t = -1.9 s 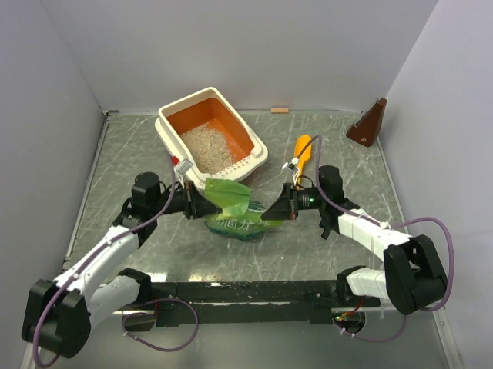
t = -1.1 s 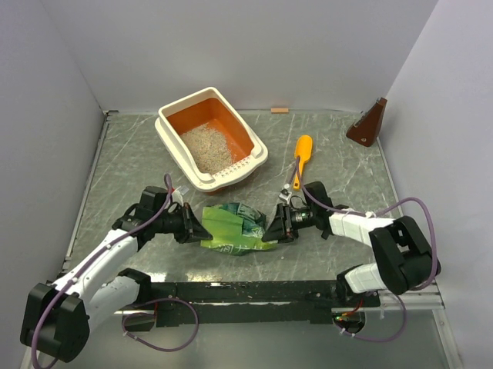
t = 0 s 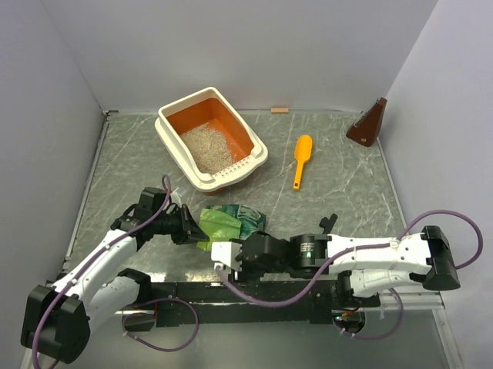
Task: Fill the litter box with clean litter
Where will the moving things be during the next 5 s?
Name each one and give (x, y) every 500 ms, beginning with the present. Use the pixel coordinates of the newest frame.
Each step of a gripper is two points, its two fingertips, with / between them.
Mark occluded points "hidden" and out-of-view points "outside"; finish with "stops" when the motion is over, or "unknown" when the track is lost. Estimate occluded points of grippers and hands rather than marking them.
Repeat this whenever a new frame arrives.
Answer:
green litter bag: (233, 230) (233, 230) (233, 230) (233, 229) (234, 220) (249, 240) (249, 242) (249, 248) (250, 251) (234, 240) (229, 242)
robot's left gripper: (208, 239)/(208, 239) (208, 239)/(208, 239) (208, 239)/(208, 239) (208, 237)/(208, 237) (196, 192)/(200, 192) (224, 211)/(227, 221) (239, 225)/(242, 246) (245, 234)/(249, 256) (247, 244)/(247, 244) (231, 232)/(231, 232) (223, 238)/(224, 238)
robot's right gripper: (236, 272)/(237, 253) (234, 265)/(235, 247) (238, 260)/(239, 244) (242, 243)/(242, 243) (251, 227)/(251, 227) (261, 238)/(261, 238) (264, 243)/(264, 243) (263, 244)/(263, 244) (264, 243)/(264, 243) (251, 230)/(251, 230) (254, 227)/(254, 219)

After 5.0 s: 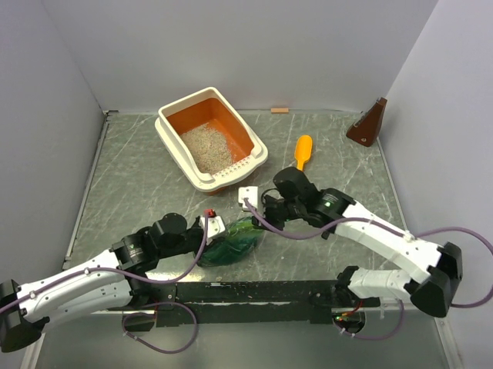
robot's left gripper: (223, 238)/(224, 238) (223, 238)/(223, 238) (223, 239)/(223, 239) (222, 238)/(222, 239) (218, 235)/(220, 240) (230, 235)/(233, 249) (231, 233)/(231, 233) (228, 235)/(228, 235) (224, 233)/(224, 233) stops
robot's right gripper: (254, 227)/(254, 219) (266, 231)/(267, 211) (260, 237)/(261, 218) (253, 238)/(254, 220) (252, 233)/(252, 233) (256, 237)/(256, 237) (261, 236)/(261, 236) (261, 233)/(261, 233) (275, 208)/(285, 192) (311, 186)/(327, 186) (320, 211)/(334, 214)

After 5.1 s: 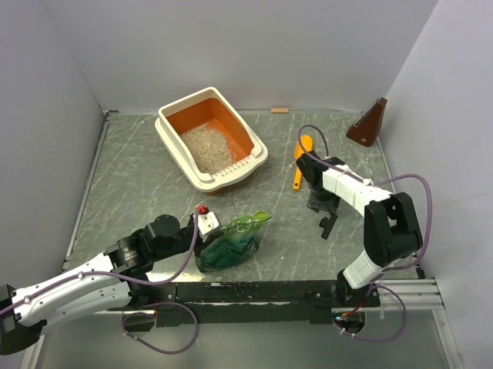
black bag clip: (328, 226) (328, 226) (328, 226) (328, 224) (307, 199) (280, 172) (253, 182) (240, 178) (230, 185) (229, 188) (229, 189)
robot's left gripper: (222, 232)/(222, 232) (222, 232)/(222, 232) (222, 232)/(222, 232) (222, 232)/(222, 232) (220, 216)/(226, 228) (232, 180)/(242, 194) (228, 169)/(230, 176) (229, 174)/(228, 183) (226, 178)/(226, 178) (225, 182)/(225, 182) (224, 183)/(224, 183)
robot's right gripper: (320, 212)/(333, 215) (321, 220)/(333, 222) (325, 222)/(330, 223) (331, 222)/(331, 222) (317, 187)/(317, 187) (281, 170)/(281, 170) (258, 181)/(258, 181) (246, 175)/(246, 175) (237, 181)/(237, 181) (243, 188)/(246, 175) (246, 194)/(245, 176)

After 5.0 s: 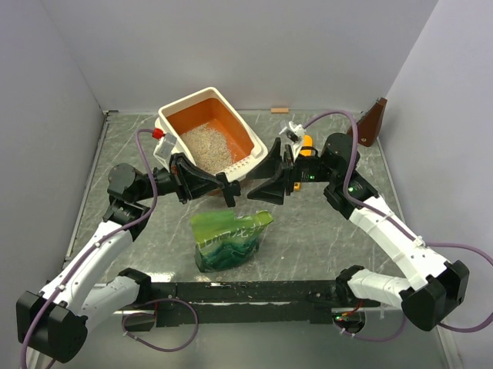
black bag clip: (229, 189) (229, 188) (232, 187) (240, 184) (250, 182) (265, 189) (264, 196) (258, 207) (253, 212) (251, 218) (248, 223)
robot's left gripper: (224, 183)/(224, 183) (224, 182)/(224, 182) (224, 181)/(224, 181) (222, 178)/(224, 187) (225, 189)/(230, 200) (227, 215)/(233, 231) (224, 223)/(229, 237) (226, 232)/(226, 234) stops
robot's right gripper: (247, 194)/(246, 176) (241, 193)/(239, 176) (235, 197)/(233, 180) (234, 187)/(234, 187) (258, 182)/(259, 182) (271, 192)/(272, 190) (269, 198)/(270, 196) (263, 209)/(263, 207) (258, 212)/(258, 210) (253, 217)/(252, 215) (252, 224)/(252, 221)

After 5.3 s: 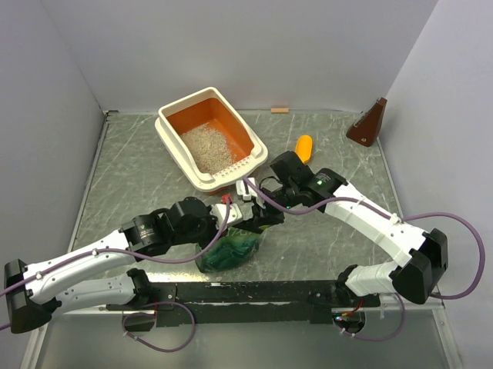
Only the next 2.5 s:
robot's left gripper: (226, 233)/(226, 233) (222, 234)/(222, 234) (220, 233)/(220, 233) (219, 219)/(225, 231) (209, 175)/(234, 198) (197, 141)/(228, 148)
robot's right gripper: (254, 225)/(253, 222) (251, 232)/(250, 229) (255, 244)/(253, 219) (255, 217)/(264, 191) (258, 171)/(280, 156) (265, 165)/(290, 154)

